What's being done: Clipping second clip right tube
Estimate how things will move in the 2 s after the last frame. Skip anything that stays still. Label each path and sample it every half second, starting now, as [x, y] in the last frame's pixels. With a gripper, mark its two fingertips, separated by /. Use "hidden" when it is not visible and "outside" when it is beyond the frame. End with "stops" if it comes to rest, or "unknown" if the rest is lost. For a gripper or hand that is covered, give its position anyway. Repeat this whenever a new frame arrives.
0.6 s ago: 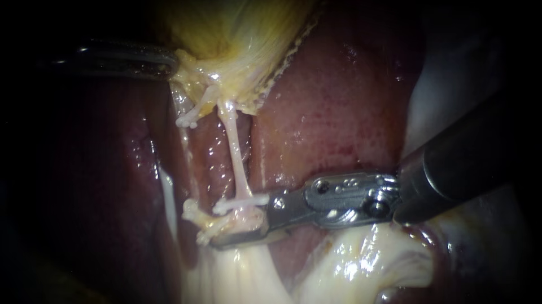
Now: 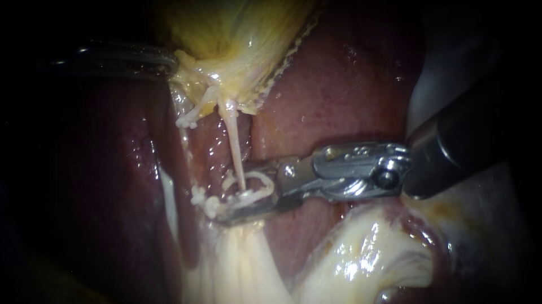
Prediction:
white surgical clip: [246, 190] [247, 184] [242, 190] [238, 196] [235, 200]
right gripper: [217, 221]/[227, 175] [216, 214]/[226, 168] [210, 215]/[218, 181] [205, 217]/[210, 195] [202, 218]/[206, 203]

